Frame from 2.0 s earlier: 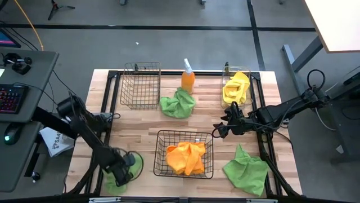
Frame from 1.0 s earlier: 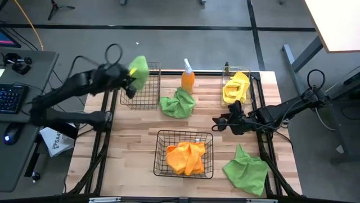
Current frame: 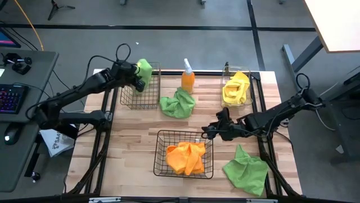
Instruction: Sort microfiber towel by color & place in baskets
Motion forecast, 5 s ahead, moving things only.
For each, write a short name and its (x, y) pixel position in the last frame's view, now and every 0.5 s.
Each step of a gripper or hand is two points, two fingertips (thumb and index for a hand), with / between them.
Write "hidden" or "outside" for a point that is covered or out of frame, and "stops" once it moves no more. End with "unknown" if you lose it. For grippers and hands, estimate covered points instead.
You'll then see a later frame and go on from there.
green microfiber towel: (142, 76) (143, 81) (145, 86) (146, 90) stops
green microfiber towel: (178, 104) (178, 104) (178, 104) (178, 104) (180, 104) (182, 105) (183, 106) (182, 110) (173, 106) (149, 89) (147, 90)
robot's left gripper: (140, 77)/(141, 77) (143, 78)/(146, 79) (139, 82)/(143, 85) (135, 85)/(137, 87) (140, 79)/(141, 81) (159, 90)/(159, 97) (178, 95)/(177, 107) (183, 99)/(182, 111) (177, 98)/(177, 99) (136, 63)/(136, 63) (140, 78)/(140, 78)
robot's right gripper: (202, 128)/(210, 124) (199, 126)/(206, 122) (195, 110)/(202, 111) (186, 107)/(194, 108) (187, 108)/(189, 108) (185, 96)/(185, 96) (185, 101)/(185, 101) (184, 106)/(184, 106) (182, 109)/(183, 106) (197, 101)/(201, 95) (200, 104)/(204, 98)

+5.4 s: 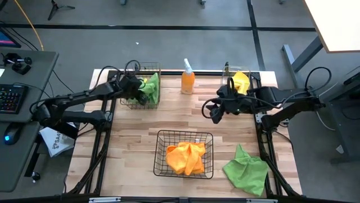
green microfiber towel: (246, 171) (246, 171) (246, 171) (246, 171) (246, 171) (243, 169) (229, 154) (209, 130) (189, 107) (179, 101) (179, 104)
robot's left gripper: (142, 93)/(144, 94) (140, 74)/(146, 79) (147, 102)/(150, 106) (152, 98)/(155, 103) (154, 101)/(156, 106) (132, 72)/(128, 78) (134, 77)/(131, 83) (161, 103)/(159, 111) (166, 100)/(165, 111) (175, 100)/(174, 111) (181, 107)/(179, 117)
robot's right gripper: (207, 107)/(212, 102) (214, 122)/(219, 117) (237, 167)/(240, 162) (241, 174)/(249, 171) (239, 168)/(250, 163) (242, 168)/(243, 168) (224, 129)/(225, 129) (187, 104)/(187, 104) (182, 107)/(182, 107) (179, 104)/(179, 104) (176, 110)/(176, 110)

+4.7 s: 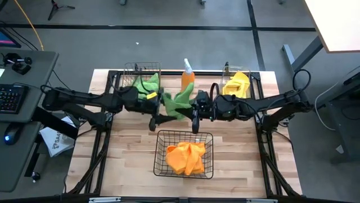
green microfiber towel: (178, 103) (179, 105) (160, 86) (144, 71) (145, 79) (145, 82) (144, 84) (144, 87) stops
robot's left gripper: (179, 106)/(177, 117) (181, 108)/(180, 112) (151, 83)/(152, 83) (136, 69)/(136, 69) (137, 84)/(138, 85) (139, 84)/(143, 86) (140, 72)/(144, 77) (143, 81)/(143, 81) (141, 94)/(141, 94) (142, 79)/(142, 79) (149, 101)/(149, 101)
robot's right gripper: (177, 108)/(177, 108) (176, 110)/(176, 109) (189, 104)/(192, 95) (193, 103)/(198, 94) (197, 110)/(202, 102) (197, 113)/(202, 104) (197, 113)/(202, 104) (197, 112)/(202, 104) (197, 111)/(202, 104) (197, 110)/(203, 102) (205, 113)/(205, 113)

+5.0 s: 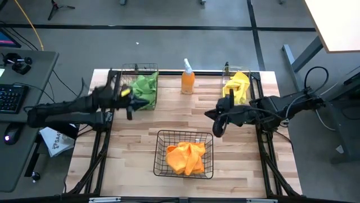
robot's left gripper: (149, 101)/(149, 101) (144, 109)/(144, 109) (143, 111)/(143, 111) stops
robot's right gripper: (205, 113)/(205, 113) (217, 116)/(217, 116) (214, 137)/(214, 137) (208, 114)/(208, 114) (222, 121)/(222, 121) (223, 123)/(223, 123) (222, 119)/(222, 119) (222, 117)/(222, 117) (223, 118)/(223, 118) (228, 115)/(228, 115) (227, 115)/(227, 115)

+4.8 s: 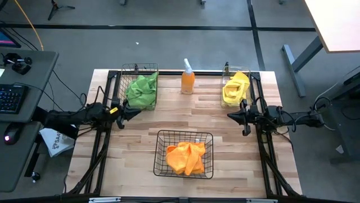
human hand: outside outside outside outside outside outside (1, 165)/(10, 162) (1, 144)/(12, 138) (1, 132)/(12, 123) (0, 134)/(10, 123) (0, 134)/(9, 123)

